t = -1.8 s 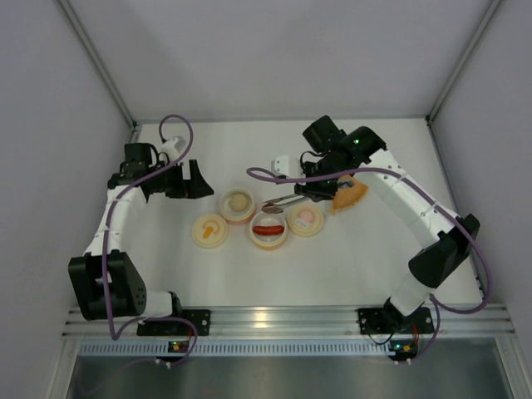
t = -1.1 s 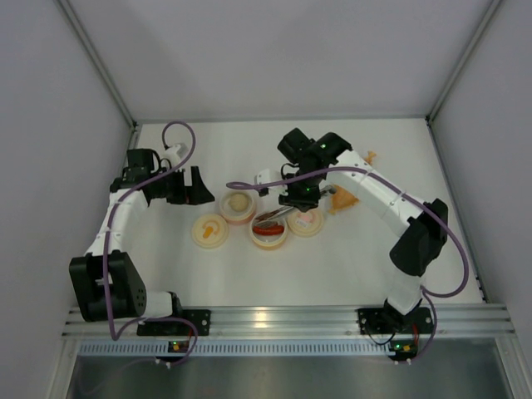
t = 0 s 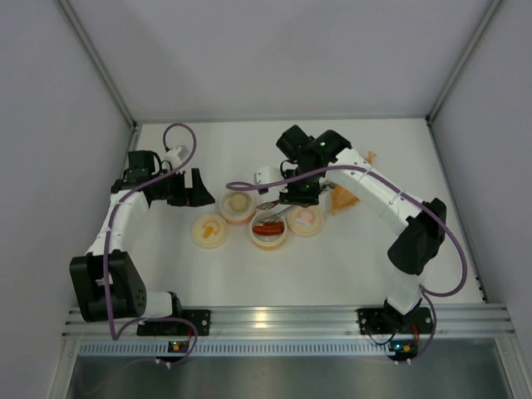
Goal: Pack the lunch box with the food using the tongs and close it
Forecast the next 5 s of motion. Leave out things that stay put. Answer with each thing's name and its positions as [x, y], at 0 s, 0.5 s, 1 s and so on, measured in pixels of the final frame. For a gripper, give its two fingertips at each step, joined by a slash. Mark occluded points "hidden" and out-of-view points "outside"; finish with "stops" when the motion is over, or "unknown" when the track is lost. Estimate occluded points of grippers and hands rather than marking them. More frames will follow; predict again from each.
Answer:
metal tongs: [295, 200] [296, 198] [304, 209] [305, 212] [300, 209] [300, 202] [343, 185] [412, 179] [410, 189] [409, 199] [408, 203]
robot's left gripper: [194, 199]/[214, 200] [194, 199]/[214, 200] [194, 199]/[214, 200] [194, 199]/[214, 200] [194, 199]/[214, 200] [194, 199]/[214, 200] [193, 197]/[213, 200] [190, 189]/[211, 191] stops
robot's right gripper: [304, 206]/[303, 195] [305, 201]/[305, 196] [316, 214]/[315, 210] [315, 214]/[314, 209] [311, 210]/[310, 205] [310, 207]/[309, 203] [344, 177]/[346, 174] [410, 187]/[416, 186] [407, 194]/[418, 194] [403, 209]/[417, 209] [399, 215]/[421, 214]

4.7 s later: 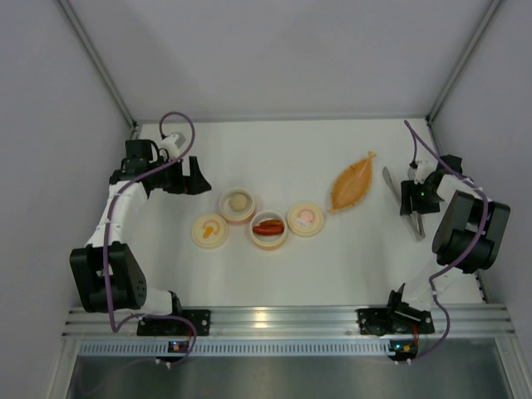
cream lid with orange tab: [209, 231] [209, 231] [209, 231] [209, 231] [209, 231] [208, 236] [205, 247] [205, 249] [205, 250] stops
robot's left gripper: [189, 185]/[210, 187] [185, 189]/[207, 192] [181, 203]/[202, 207] [182, 219]/[193, 220] [187, 230]/[195, 230] [191, 234]/[195, 233] [188, 244]/[191, 244] [188, 247]/[191, 247] stops
robot's right gripper: [402, 213]/[417, 213] [397, 215]/[423, 213] [388, 168]/[414, 159] [285, 182]/[298, 170] [233, 204]/[242, 197] [216, 217]/[222, 210] [224, 242]/[230, 233] [202, 240]/[212, 230] [204, 245]/[213, 238] [202, 247]/[213, 238] [203, 249]/[211, 243]

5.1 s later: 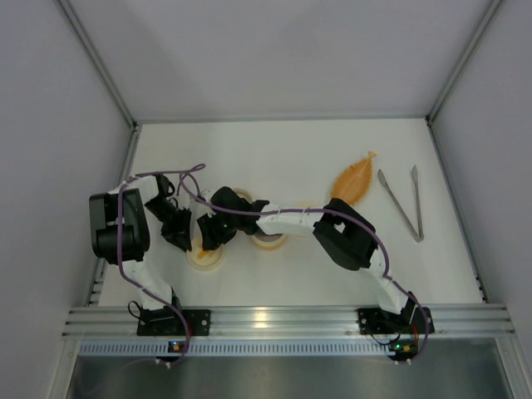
cream lid with orange tab: [205, 254] [206, 252] [208, 251] [208, 251] [208, 250] [208, 250] [210, 249] [212, 247] [213, 247] [213, 248] [215, 253]
robot's right gripper: [203, 250]/[211, 243] [202, 251]/[209, 245] [190, 259]/[196, 253] [196, 252]/[203, 239] [200, 250]/[207, 237] [204, 250]/[209, 238] [207, 243]/[208, 241] [207, 243]/[207, 242] [207, 245]/[208, 243] [209, 250]/[210, 245] [210, 248]/[210, 247]

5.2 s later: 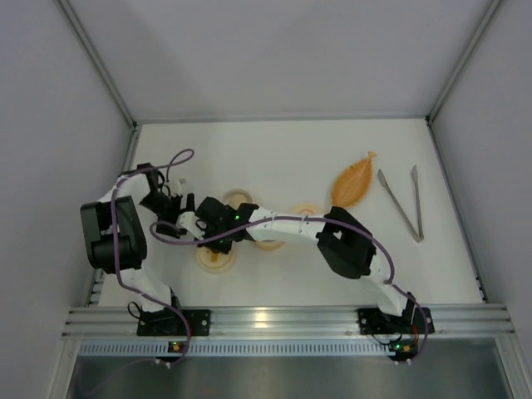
cream lid with orange tab: [215, 256] [233, 234] [284, 214] [276, 219] [269, 223] [270, 227] stops
robot's left gripper: [180, 236]/[200, 231] [166, 210]/[187, 205] [170, 201]/[189, 198] [175, 195]/[195, 192] [176, 197]/[196, 193] [177, 198]/[196, 194] [178, 201]/[197, 196] stops
robot's right gripper: [214, 252]/[214, 250] [234, 228]/[234, 227] [286, 209]/[285, 208] [278, 222]/[277, 221] [268, 219]/[268, 218] [270, 224]/[269, 223] stops

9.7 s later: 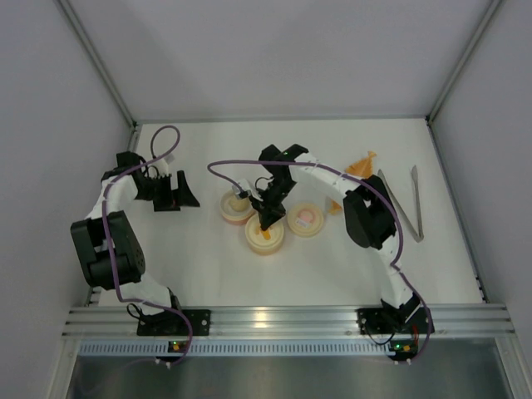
cream lid with orange tab: [264, 233] [266, 238] [268, 240] [269, 236] [269, 232] [269, 232] [269, 232] [266, 232] [266, 231] [271, 222] [274, 214]
round yellow lunch box container: [264, 235] [266, 240] [268, 243] [269, 239] [269, 236] [269, 235] [269, 235] [266, 235] [266, 235] [271, 225] [274, 217]
robot's right gripper: [263, 231]/[263, 230] [264, 235]/[264, 234] [268, 242]/[266, 236] [269, 241]/[267, 232] [265, 228]/[264, 217] [270, 219]/[270, 218] [269, 230]/[269, 229] [262, 229]/[262, 229] [264, 228]/[264, 228] [270, 224]/[271, 224] [274, 207]/[274, 208]

